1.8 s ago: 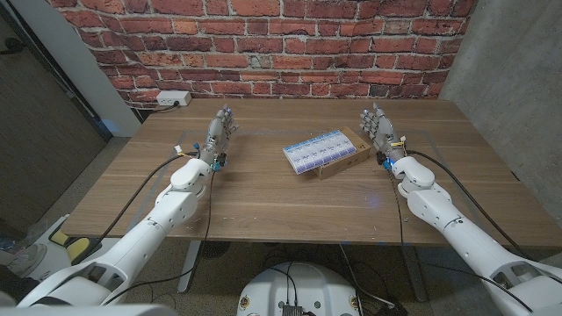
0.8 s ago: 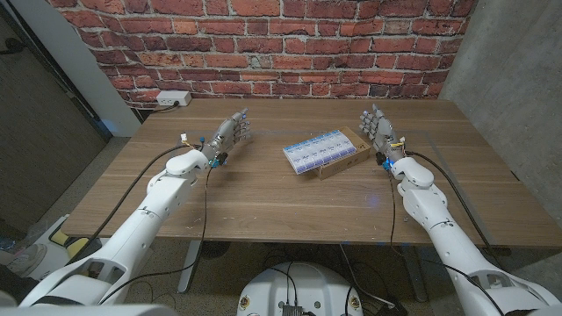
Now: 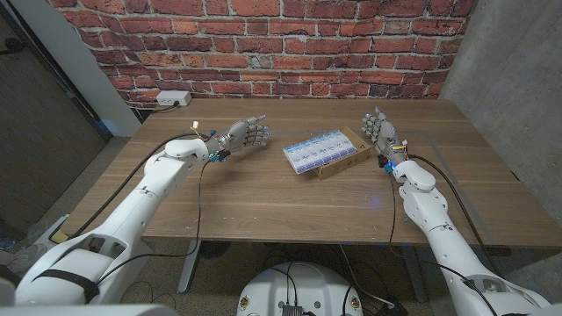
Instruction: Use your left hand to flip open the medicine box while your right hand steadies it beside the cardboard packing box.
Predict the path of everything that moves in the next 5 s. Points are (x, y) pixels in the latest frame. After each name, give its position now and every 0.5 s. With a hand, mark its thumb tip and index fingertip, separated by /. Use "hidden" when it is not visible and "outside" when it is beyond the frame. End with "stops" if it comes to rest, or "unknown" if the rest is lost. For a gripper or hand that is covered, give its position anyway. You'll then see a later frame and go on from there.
blue and purple pill organizer: (320, 151) (320, 151) (320, 151) (320, 151) (320, 151) (320, 151) (318, 148) (315, 145) (315, 140) (316, 133) (317, 127)
left robot hand: (265, 116)/(267, 127) (270, 121)/(277, 135) (277, 126)/(284, 142) (284, 128)/(289, 147) (291, 135)/(291, 149) (297, 142)/(293, 151) (299, 144)/(294, 151) (298, 143)/(294, 150) (297, 140)/(293, 145) (297, 134)/(293, 140) (297, 130)/(294, 136)
right robot hand: (377, 107)/(367, 115) (379, 109)/(369, 116) (382, 111)/(371, 118) (385, 112)/(374, 119) (387, 114)/(376, 121) (390, 116)/(379, 123) (390, 116)/(379, 123) (389, 116)/(378, 122) (387, 114)/(375, 120) (383, 111)/(371, 118) (375, 108)/(363, 115)

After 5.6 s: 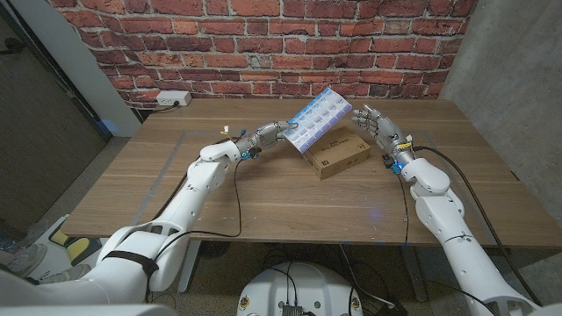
right robot hand: (365, 105)/(354, 111) (363, 101)/(350, 111) (357, 106)/(348, 114) (355, 108)/(347, 115) (353, 109)/(346, 115) (351, 108)/(345, 114) (349, 105)/(344, 113) (349, 102)/(344, 111) (350, 101)/(345, 110) stops

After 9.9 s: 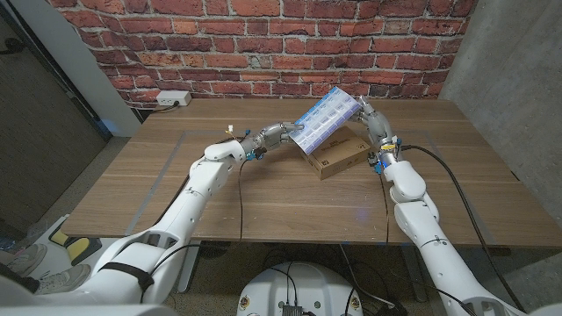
blue and purple pill organizer: (325, 120) (324, 126) (323, 131) (321, 136) (319, 141) (318, 143) (320, 142) (322, 143) (325, 145) (328, 143) (331, 137)
brown cardboard box: (335, 153) (335, 153) (335, 153) (335, 153) (335, 153) (334, 157) (334, 163) (336, 165) stops
left robot hand: (304, 126)/(299, 133) (303, 129)/(298, 135) (302, 131)/(296, 137) (300, 134)/(295, 139) (298, 137)/(292, 141) (298, 137)/(292, 142) (299, 136)/(293, 140) (303, 135)/(296, 140) (307, 135)/(299, 139) (309, 132)/(301, 136) (309, 119)/(303, 127)
right robot hand: (360, 97)/(350, 107) (363, 101)/(353, 111) (364, 105)/(355, 115) (360, 109)/(352, 120) (354, 114)/(348, 124) (348, 122)/(344, 130) (347, 127)/(344, 133) (347, 130)/(346, 136) (346, 133)/(348, 139) (350, 133)/(351, 138) (356, 127)/(356, 133)

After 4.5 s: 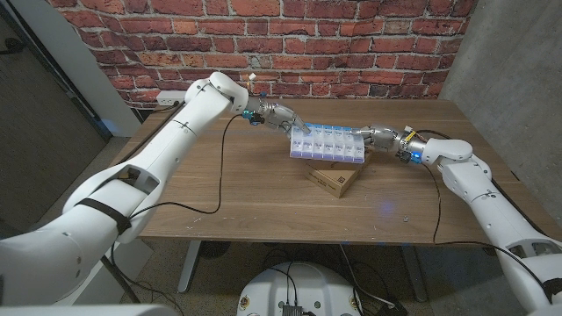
blue and purple pill organizer: (328, 143) (331, 137) (335, 129) (340, 116) (345, 104) (345, 101) (344, 96) (342, 91) (338, 86) (336, 84) (333, 83)
left robot hand: (309, 132)/(301, 136) (309, 119)/(303, 127) (307, 106)/(304, 117) (302, 99)/(298, 99) (300, 98)/(290, 73) (306, 101)/(305, 72) (312, 109)/(317, 84) (319, 117)/(325, 96) (325, 125)/(332, 106) (330, 131)/(338, 112) (333, 138)/(340, 120)
right robot hand: (350, 133)/(351, 138) (356, 127)/(356, 133) (361, 121)/(360, 127) (367, 113)/(366, 121) (371, 105)/(369, 114) (370, 101)/(369, 111) (368, 97)/(367, 107) (364, 93)/(365, 103) (361, 88)/(362, 99) (359, 87)/(359, 97) (356, 85)/(357, 96)

